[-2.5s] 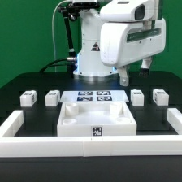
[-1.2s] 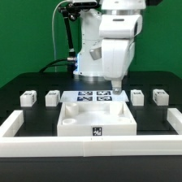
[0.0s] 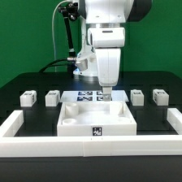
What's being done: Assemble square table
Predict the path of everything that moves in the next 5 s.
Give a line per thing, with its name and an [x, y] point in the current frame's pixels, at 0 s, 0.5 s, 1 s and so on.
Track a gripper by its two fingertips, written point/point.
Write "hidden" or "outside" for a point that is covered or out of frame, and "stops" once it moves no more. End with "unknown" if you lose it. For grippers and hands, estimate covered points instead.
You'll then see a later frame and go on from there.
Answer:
white square tabletop: [96, 119] [96, 119] [96, 119] [95, 119] [96, 120] [100, 120] [117, 122] [130, 124] [136, 125] [138, 126] [139, 126]
gripper: [107, 100]/[105, 93] [103, 103]/[101, 95] [100, 111]/[99, 103] [100, 110]/[100, 107] [100, 109]/[100, 108] [103, 109]/[103, 108] [121, 110]/[121, 109] [133, 112]/[133, 111] [137, 113]/[136, 112] [139, 113]/[138, 112] [140, 115]/[137, 110]

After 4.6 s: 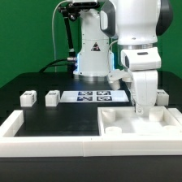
gripper: [139, 113]/[138, 112] [140, 116]/[136, 109] [140, 115]/[137, 106] [147, 94]/[150, 88] [143, 95]/[152, 89] [146, 93]/[167, 88] [151, 92]/[176, 89] [151, 91]/[175, 89] [148, 90]/[172, 88] [149, 91]/[172, 88] [149, 94]/[172, 93]

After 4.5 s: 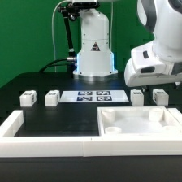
white table leg: [161, 97] [161, 97] [161, 97] [160, 97] [160, 94] [157, 79] [160, 77] [164, 76] [167, 71] [171, 74] [174, 78]
gripper: [149, 91]/[172, 88] [149, 94]/[172, 93] [150, 96]/[172, 95] [156, 97]/[167, 96] [156, 97]/[166, 96] [152, 77]/[163, 76] [154, 81]/[165, 79] [158, 74]/[170, 73] [160, 70]/[173, 68] [166, 71]/[179, 68] [166, 74]/[179, 72]

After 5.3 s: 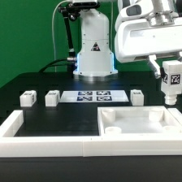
white table leg: [172, 82] [171, 83] [174, 91] [173, 100] [173, 108] [173, 113] stops
gripper: [164, 77]/[178, 75] [162, 77]/[176, 76] [165, 85]/[179, 83] [163, 100]/[178, 98] [163, 108]/[177, 107] [159, 110]/[180, 107] [155, 111]/outside [157, 94]/outside [154, 100]/outside [155, 102]/outside [161, 103]/outside

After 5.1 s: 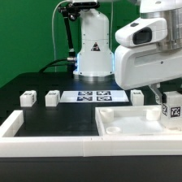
gripper: [165, 102]/[180, 99] [165, 102]/[180, 99] [164, 102]/[180, 101] [168, 100]/[180, 102] [167, 100]/outside [160, 100]/outside [156, 103]/outside [157, 107]/outside [163, 106]/outside [167, 104]/[180, 101] [165, 104]/[180, 102]

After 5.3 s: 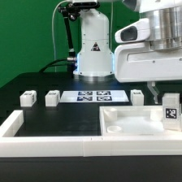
gripper: [164, 103]/[180, 103] [167, 103]/[179, 105] [168, 102]/[179, 105] [161, 100]/outside [158, 104]/outside [160, 105]/outside [163, 106]/outside [168, 105]/outside [167, 105]/outside [168, 104]/outside [174, 103]/outside

